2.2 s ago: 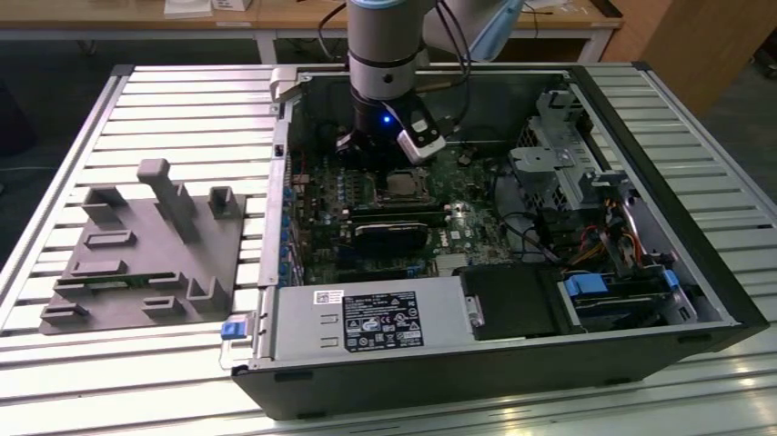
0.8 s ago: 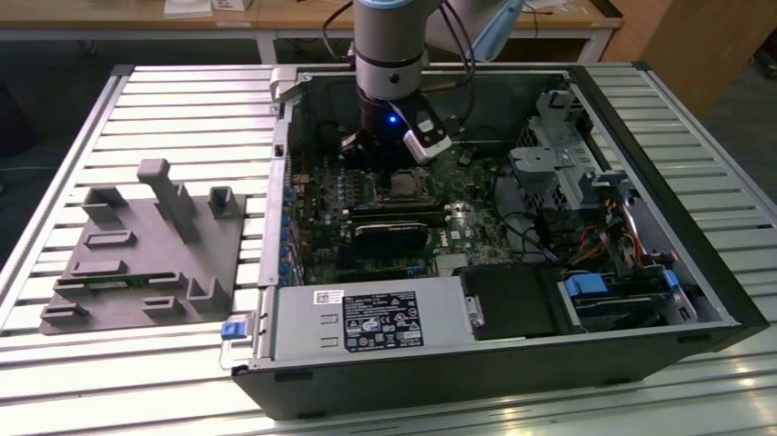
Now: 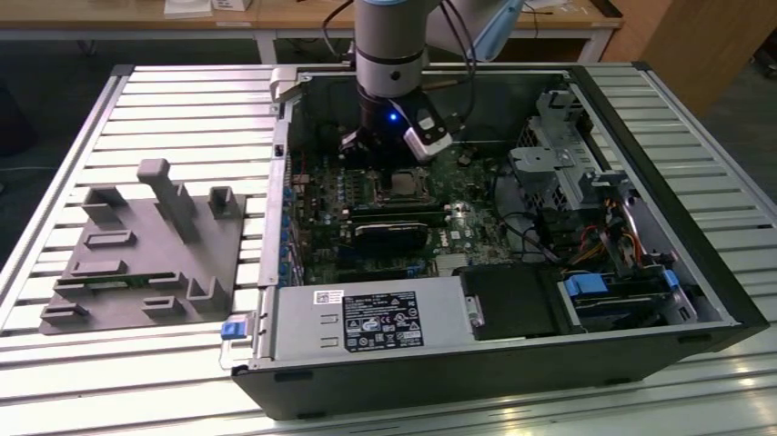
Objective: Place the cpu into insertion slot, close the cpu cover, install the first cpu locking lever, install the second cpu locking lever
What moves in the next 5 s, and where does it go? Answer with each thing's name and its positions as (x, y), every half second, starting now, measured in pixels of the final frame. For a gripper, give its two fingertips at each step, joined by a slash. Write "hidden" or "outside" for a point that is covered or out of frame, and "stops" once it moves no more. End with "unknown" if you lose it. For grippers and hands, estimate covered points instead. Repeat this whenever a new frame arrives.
gripper: (387, 188)/(386, 188) (387, 184)/(387, 184) (387, 182)/(387, 182) (389, 182)/(389, 182) (397, 181)/(397, 181) (402, 181)/(402, 181) (402, 178)/(402, 178) stops

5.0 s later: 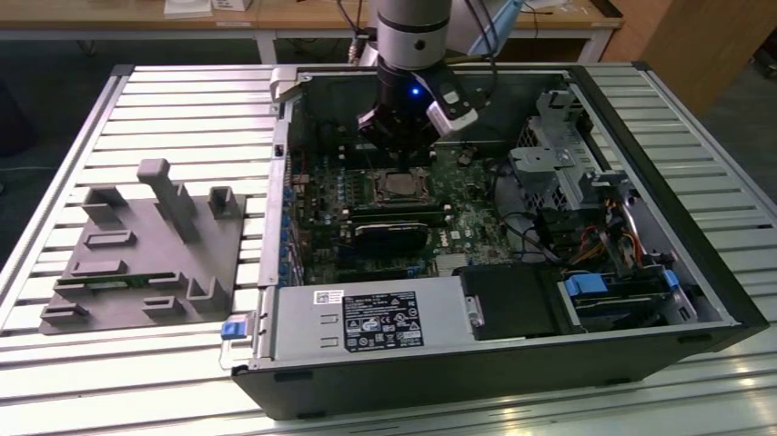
gripper: (402, 173)/(402, 173) (401, 173)/(401, 173) (400, 173)/(399, 173) (398, 173)/(397, 173) (394, 173)/(394, 174) (390, 174)/(390, 174) (385, 174)/(385, 174) (378, 174)/(378, 174) (369, 175)/(369, 175) (363, 175)/(363, 175) (361, 173)/(361, 173)

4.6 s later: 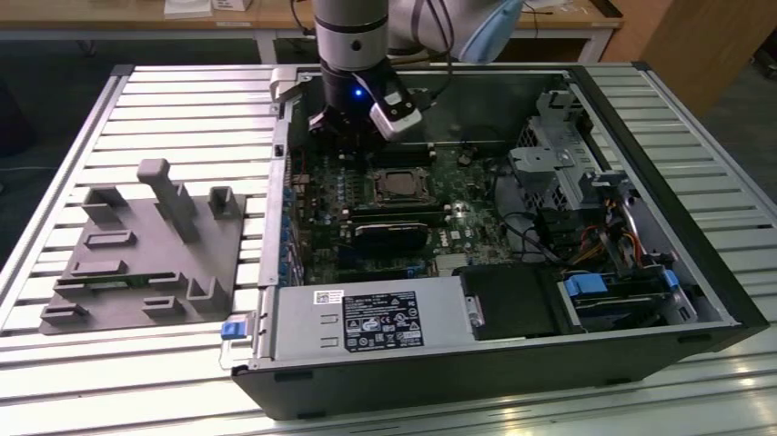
metal cpu locking lever: (368, 156) (368, 156) (368, 156) (368, 156) (368, 156) (368, 156) (368, 156) (368, 156) (369, 156) (371, 154) (388, 158)
gripper: (362, 175)/(362, 175) (361, 172)/(360, 172) (357, 167)/(357, 167) (357, 165)/(357, 165) (357, 162)/(357, 162) (355, 159)/(355, 159) (353, 154)/(353, 154) (353, 151)/(353, 151) (356, 151)/(356, 151) (366, 151)/(366, 151) (379, 150)/(378, 150)

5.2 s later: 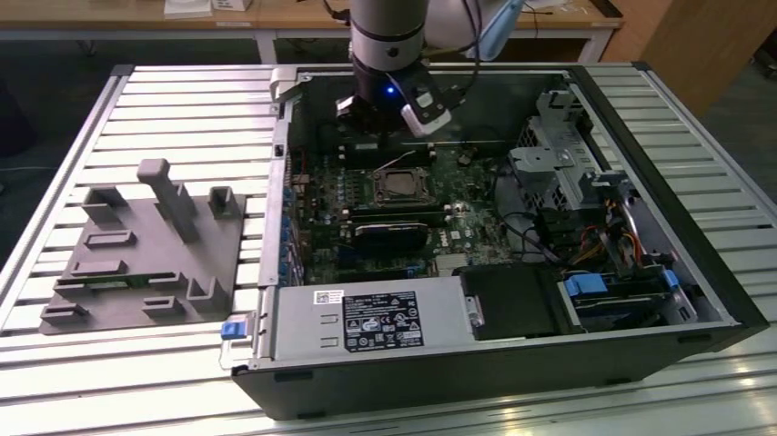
gripper: (383, 150)/(383, 150) (392, 150)/(392, 150) (395, 150)/(395, 150) (396, 151)/(396, 151) (400, 155)/(400, 155) (402, 157)/(401, 157) (402, 159)/(402, 159) stops

